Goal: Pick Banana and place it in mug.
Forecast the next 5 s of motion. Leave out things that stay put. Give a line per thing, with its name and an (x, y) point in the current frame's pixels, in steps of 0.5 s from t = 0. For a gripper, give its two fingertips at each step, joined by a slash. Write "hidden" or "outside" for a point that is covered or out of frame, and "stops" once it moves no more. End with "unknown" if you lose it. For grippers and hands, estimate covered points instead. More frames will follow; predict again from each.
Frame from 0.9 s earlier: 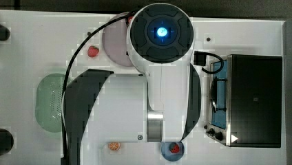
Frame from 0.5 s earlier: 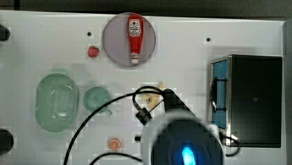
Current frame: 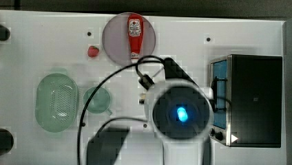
peeled yellow toy banana: hidden hidden hidden hidden hidden hidden (120, 67) (88, 96) hidden hidden hidden
gripper: (171, 109)/(150, 87) (166, 105)/(148, 93) (166, 97)/(148, 89) (157, 109)/(141, 104) (151, 101)/(143, 98) (156, 102)/(148, 99) (144, 86)/(129, 81) (77, 112)/(65, 106) (92, 109)/(85, 104) (99, 112)/(84, 101) (99, 109)/(82, 95)

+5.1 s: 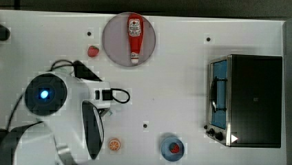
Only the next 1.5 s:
gripper: (99, 107)/(81, 90) (137, 103)/(117, 76) (173, 117)/(156, 90) (176, 116)/(157, 88)

